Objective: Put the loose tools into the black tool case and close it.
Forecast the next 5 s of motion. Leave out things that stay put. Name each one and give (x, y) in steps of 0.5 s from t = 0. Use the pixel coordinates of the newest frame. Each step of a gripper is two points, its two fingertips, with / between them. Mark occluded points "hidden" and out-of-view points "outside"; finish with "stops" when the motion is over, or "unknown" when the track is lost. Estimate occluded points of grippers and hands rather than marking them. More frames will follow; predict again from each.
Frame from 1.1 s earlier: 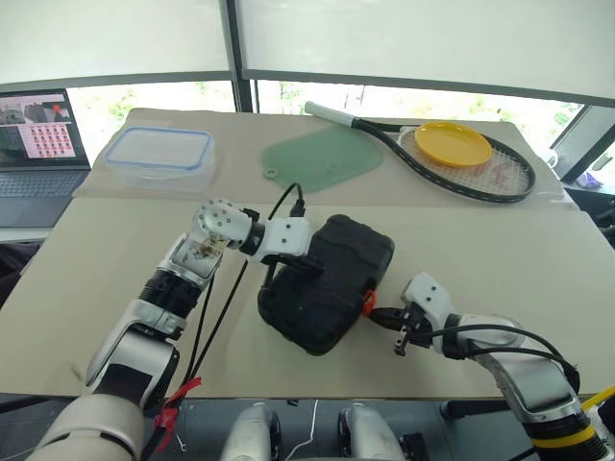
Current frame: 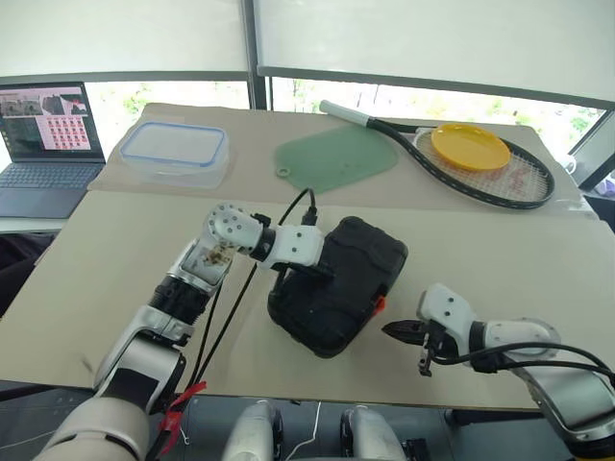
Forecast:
black tool case with red latch: (337, 286) (331, 283) (327, 281) stops
right gripper: (383, 327)/(381, 330) (376, 309)/(374, 312) (371, 291)/(369, 294) (370, 298)/(368, 301) (367, 303)/(365, 305) (373, 297)/(366, 308) (378, 290)/(364, 312) (371, 290)/(361, 306) (376, 292)/(366, 307) (385, 294)/(374, 315) (387, 298)/(378, 313)

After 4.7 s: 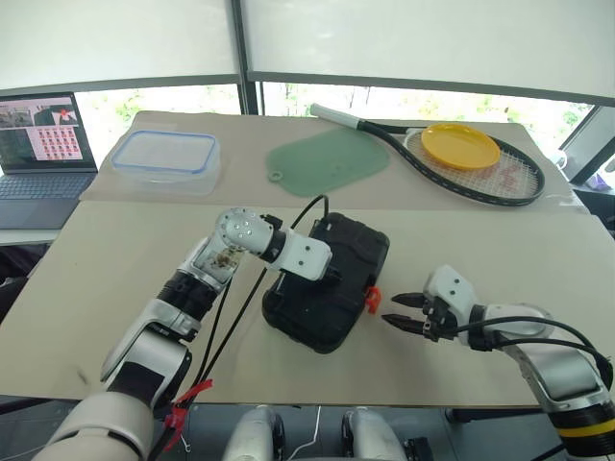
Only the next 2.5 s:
left gripper: (341, 276)/(339, 279) (342, 275)/(340, 279) (342, 275)/(340, 279) (344, 274)/(342, 278) (307, 265)/(306, 277) (250, 253)/(249, 277)
right gripper: (391, 299)/(381, 316) (384, 298)/(376, 310) (376, 298)/(372, 305) (365, 291)/(363, 295) (395, 279)/(390, 290) (454, 276)/(447, 299)

